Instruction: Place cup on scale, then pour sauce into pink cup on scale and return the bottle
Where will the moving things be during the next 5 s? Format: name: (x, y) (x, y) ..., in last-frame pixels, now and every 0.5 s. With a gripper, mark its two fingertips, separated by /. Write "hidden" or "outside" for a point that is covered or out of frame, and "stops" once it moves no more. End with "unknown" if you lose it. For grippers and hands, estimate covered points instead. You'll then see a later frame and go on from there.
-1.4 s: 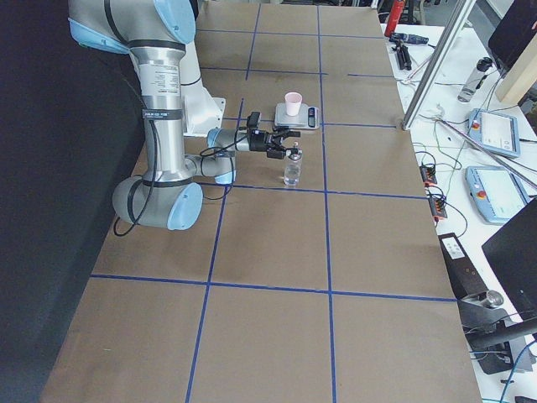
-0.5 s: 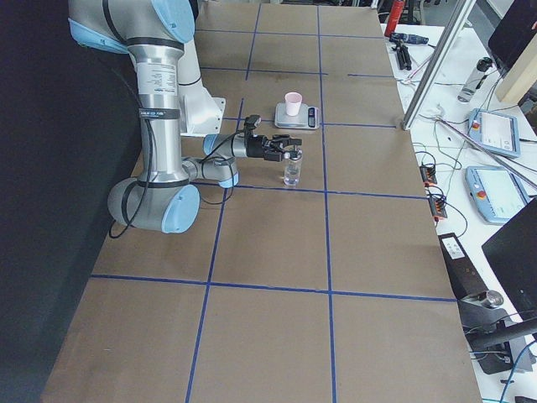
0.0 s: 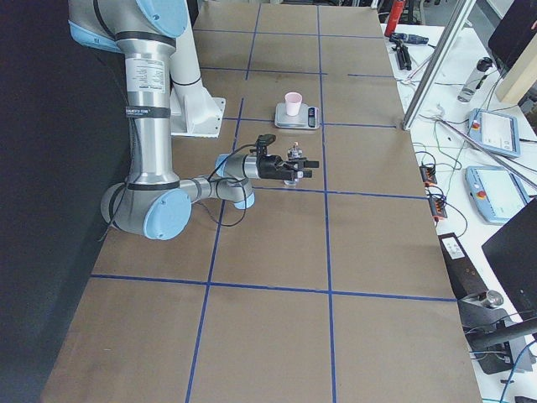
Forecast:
black two-finger gripper: (319, 164)/(311, 174) (327, 166)/(318, 173) (336, 167)/(325, 171) (338, 164)/(326, 166) (324, 146)/(313, 149) (310, 129)/(299, 133) (299, 111)/(288, 115) (295, 91)/(284, 95) (291, 86)/(280, 90) stops

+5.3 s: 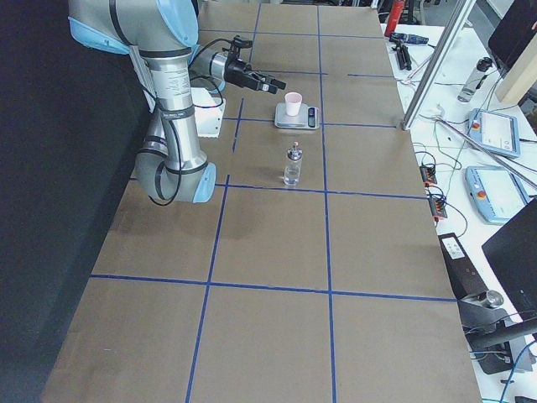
black two-finger gripper: (286, 86)/(276, 90) (284, 86)/(275, 90) (283, 86)/(275, 90) (287, 85)/(280, 86) (292, 84)/(286, 81) (301, 72)/(295, 60) (311, 60)/(305, 38) (325, 61)/(321, 43) (339, 62)/(336, 48) (353, 64)/(351, 53) (347, 102)/(349, 94)

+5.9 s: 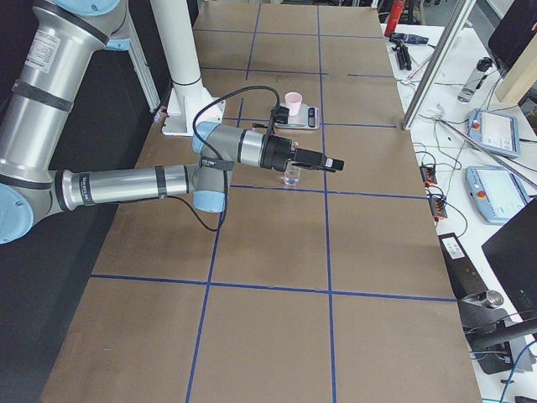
black two-finger gripper: (336, 168)/(343, 165) (339, 194)/(344, 195) (345, 217)/(350, 220) (354, 238)/(359, 244) (351, 253)/(354, 261) (343, 264)/(345, 275) (334, 259)/(335, 269) (321, 259)/(321, 267) (304, 268)/(302, 277) (299, 272)/(297, 281) (297, 274)/(295, 283)

